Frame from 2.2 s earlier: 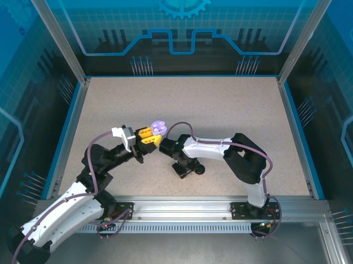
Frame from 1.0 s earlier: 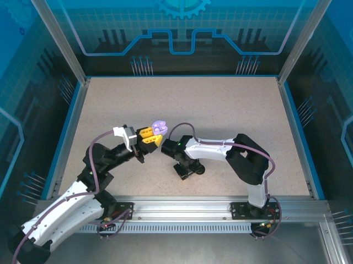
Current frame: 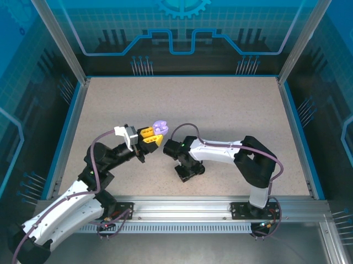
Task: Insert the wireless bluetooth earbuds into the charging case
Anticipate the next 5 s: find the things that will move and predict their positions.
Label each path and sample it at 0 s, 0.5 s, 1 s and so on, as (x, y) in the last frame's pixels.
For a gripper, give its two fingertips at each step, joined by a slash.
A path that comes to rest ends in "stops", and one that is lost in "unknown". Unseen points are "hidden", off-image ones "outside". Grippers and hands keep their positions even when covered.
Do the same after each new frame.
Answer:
purple charging case: (161, 128) (160, 128) (159, 128) (160, 128) (160, 129) (161, 128) (165, 127) (172, 125) stops
robot's left gripper: (160, 131)/(162, 135) (159, 131)/(161, 135) (159, 131)/(161, 135) (159, 131)/(161, 135) (159, 132)/(161, 135) (160, 131)/(161, 135) (165, 130)/(166, 133) (171, 129)/(173, 132) stops
robot's right gripper: (187, 179)/(192, 176) (186, 173)/(192, 170) (186, 174)/(192, 171) (185, 174)/(191, 171) (186, 173)/(190, 171) (187, 168)/(191, 167) (193, 148)/(197, 146) (196, 126)/(200, 124) (184, 119)/(188, 117) (179, 120)/(182, 118) (175, 121)/(179, 119)

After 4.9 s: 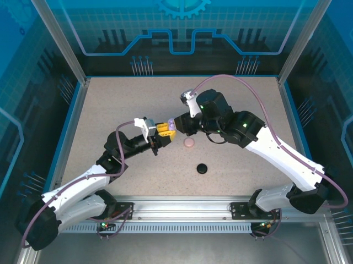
purple charging case: (174, 124) (174, 124) (174, 124) (173, 124) (173, 123) (173, 125) (173, 130) (173, 134) hidden hidden hidden
robot's left gripper: (173, 128)/(175, 131) (173, 128)/(175, 131) (173, 128)/(175, 131) (173, 127)/(174, 130) (173, 127)/(175, 131) (173, 127)/(175, 130) (173, 128)/(175, 131) (171, 140)/(173, 142) (169, 158)/(171, 158) (169, 165)/(171, 165) (160, 163)/(170, 162)
robot's right gripper: (176, 121)/(180, 119) (175, 122)/(180, 120) (175, 124)/(182, 120) (181, 125)/(194, 118) (169, 129)/(177, 123) (170, 128)/(178, 121) (176, 126)/(186, 119) (207, 127)/(225, 122) (213, 127)/(231, 125) (214, 128)/(232, 126) (221, 128)/(241, 127)

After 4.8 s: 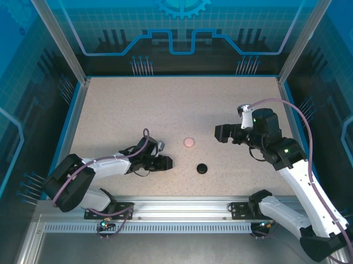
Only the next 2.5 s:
robot's left gripper: (164, 167)/(171, 166) (145, 141)/(161, 142) (110, 127)/(131, 125) (110, 130)/(131, 129) (117, 127)/(136, 128) (114, 121)/(132, 121)
robot's right gripper: (217, 129)/(236, 127) (228, 129)/(249, 128) (231, 130)/(251, 129) (226, 128)/(244, 124) stops

